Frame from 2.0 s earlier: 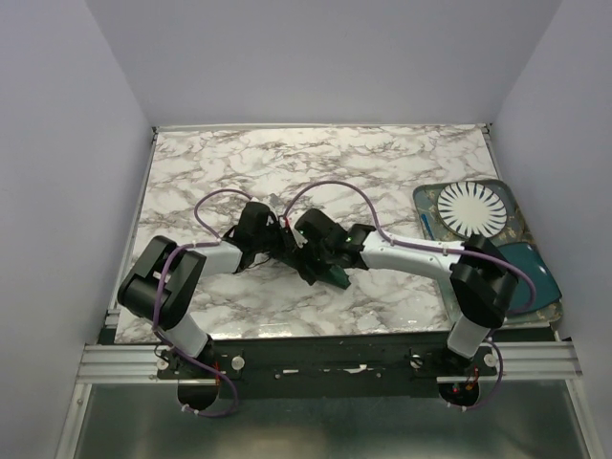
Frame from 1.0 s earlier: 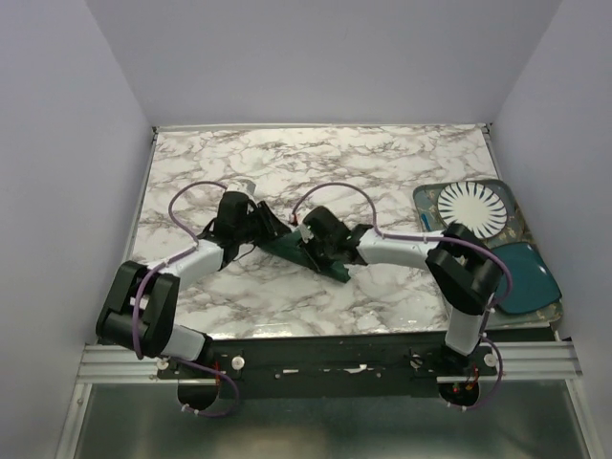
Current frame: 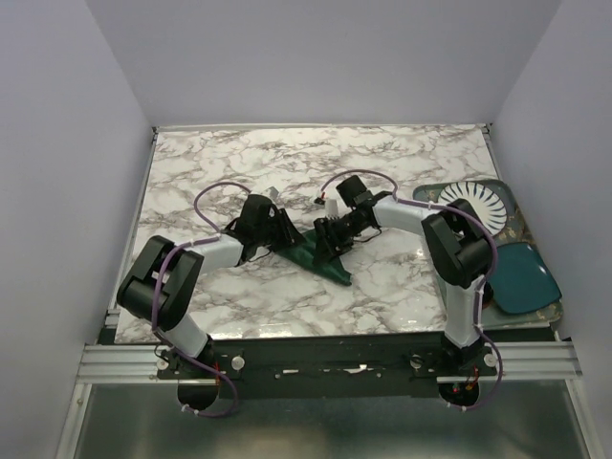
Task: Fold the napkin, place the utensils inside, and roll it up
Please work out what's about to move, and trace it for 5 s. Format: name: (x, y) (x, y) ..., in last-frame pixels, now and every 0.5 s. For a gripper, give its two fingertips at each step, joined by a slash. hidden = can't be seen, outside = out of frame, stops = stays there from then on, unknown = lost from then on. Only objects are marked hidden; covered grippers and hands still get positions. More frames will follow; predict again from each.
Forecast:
robot's left gripper: (300, 241)/(304, 239) (302, 240)/(306, 238) (303, 239)/(307, 238) (287, 227)/(292, 225) (304, 235)/(309, 233) (303, 242)/(308, 241) (304, 241)/(308, 239) (303, 238)/(307, 235) (304, 237)/(308, 235) (288, 218)/(293, 215) (298, 218)/(303, 216)
robot's right gripper: (314, 264)/(324, 261) (305, 267)/(321, 249) (311, 267)/(322, 253) (314, 267)/(321, 260) (315, 259)/(320, 258) (316, 263)/(323, 262) (322, 258)/(337, 247) (314, 266)/(326, 253) (313, 269)/(325, 255) (315, 261)/(320, 256) (314, 256)/(318, 257)

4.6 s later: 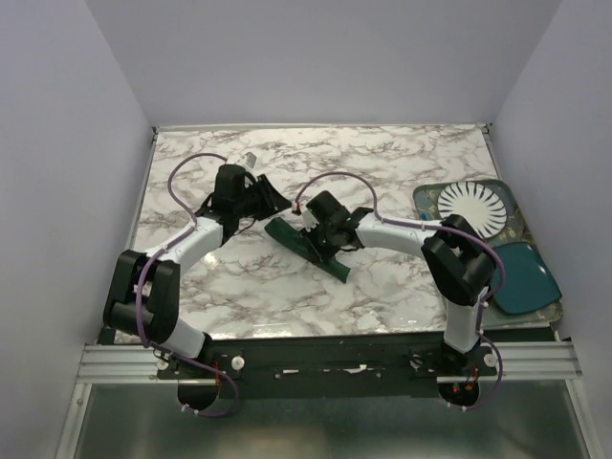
robot's left gripper: (286, 206)/(291, 204) (304, 224)/(309, 223) (307, 231)/(311, 229) (308, 229)/(312, 228) (308, 228)/(311, 226) (296, 223)/(301, 220) (282, 207)/(287, 205) (305, 228)/(307, 227) stops
robot's right gripper: (312, 261)/(317, 257) (315, 256)/(319, 257) (316, 255)/(324, 256) (306, 263)/(321, 248) (313, 261)/(326, 246) (310, 257)/(315, 252) (310, 256)/(314, 255) (314, 256)/(317, 257) (316, 250)/(328, 248) (307, 259)/(323, 243) (309, 260)/(322, 245)

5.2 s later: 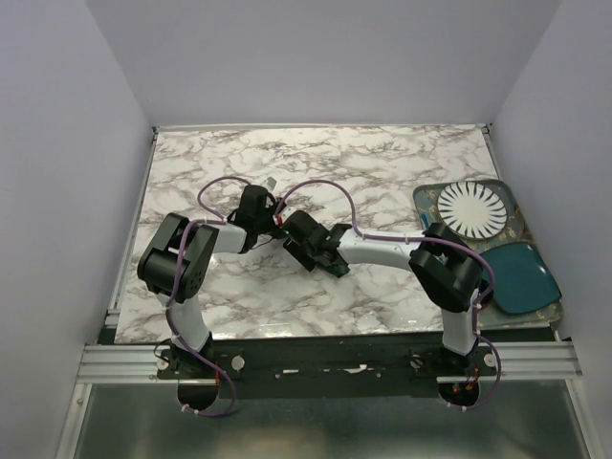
robot's left gripper: (304, 227)/(305, 226) (295, 219)/(299, 217) (300, 212)/(303, 210) (303, 226)/(306, 225) (303, 227)/(305, 225) (303, 226)/(305, 225) (300, 224)/(303, 222) (298, 198)/(301, 197) (313, 218)/(315, 217) (310, 225)/(312, 224) (310, 225)/(312, 224)
robot's right gripper: (309, 257)/(322, 244) (313, 250)/(318, 247) (314, 257)/(316, 257) (317, 257)/(322, 258) (311, 261)/(328, 248) (314, 260)/(330, 244) (319, 255)/(326, 249) (314, 253)/(319, 252) (315, 255)/(320, 256) (319, 253)/(332, 252) (307, 262)/(326, 247)

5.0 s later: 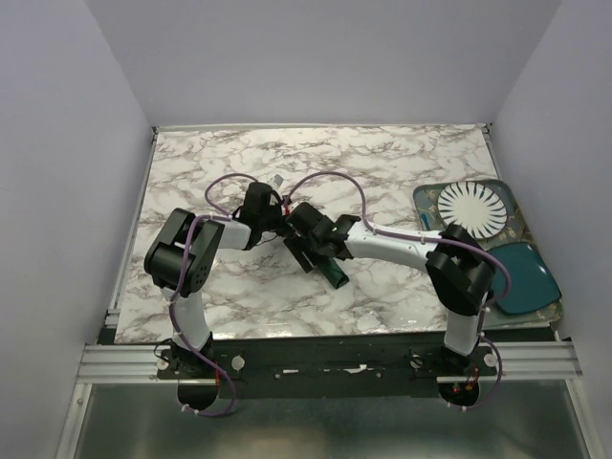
robot's left gripper: (310, 225)/(312, 224) (309, 226)/(311, 225) (304, 222)/(308, 220) (306, 205)/(309, 204) (312, 224)/(315, 223) (308, 232)/(310, 230) (305, 220)/(307, 219) (310, 219)/(310, 219) (305, 222)/(305, 221) (301, 219)/(304, 217) (290, 239)/(298, 235)
robot's right gripper: (307, 262)/(326, 247) (314, 260)/(328, 247) (319, 256)/(325, 251) (314, 255)/(319, 254) (313, 257)/(319, 257) (309, 262)/(320, 260) (313, 261)/(329, 253) (315, 256)/(325, 251) (308, 264)/(312, 262) (306, 265)/(313, 261) (314, 251)/(329, 244)

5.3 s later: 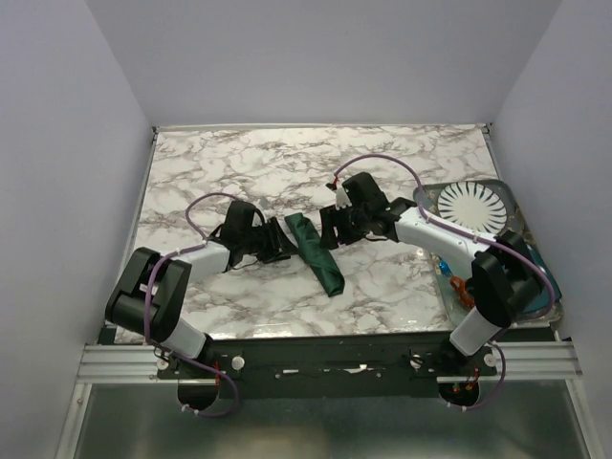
dark green rolled napkin: (316, 254) (316, 254) (316, 254) (316, 254) (316, 254) (316, 254) (317, 250) (321, 242) (331, 232) (352, 220) (369, 207)
robot's left gripper: (292, 254)/(299, 251) (298, 253)/(304, 250) (300, 254)/(300, 254) (299, 255)/(299, 255) (299, 257)/(299, 257) (300, 256)/(300, 256) (296, 255)/(300, 253) (272, 242)/(279, 239) (278, 247)/(284, 244) (282, 243)/(288, 241) (284, 243)/(289, 240)
robot's right gripper: (321, 246)/(336, 240) (320, 250)/(335, 244) (319, 252)/(334, 246) (317, 253)/(332, 248) (301, 249)/(319, 239) (305, 258)/(324, 244) (307, 254)/(323, 243) (308, 250)/(318, 244) (322, 231)/(333, 228) (346, 221)/(357, 220) (372, 198)/(383, 200)

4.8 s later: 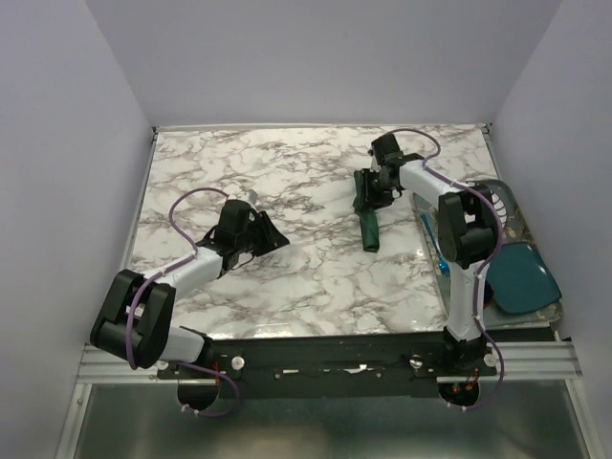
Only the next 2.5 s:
dark green rolled napkin: (366, 211) (373, 200) (378, 190) stops
robot's left gripper: (283, 243)/(288, 241) (285, 241)/(291, 238) (285, 240)/(291, 238) (287, 238)/(293, 236) (301, 194)/(307, 193) (298, 148)/(307, 149)
robot's right gripper: (362, 208)/(373, 208) (371, 187)/(383, 190) (365, 184)/(385, 190) (381, 170)/(406, 173) (401, 179)/(434, 176) (427, 173)/(462, 168)

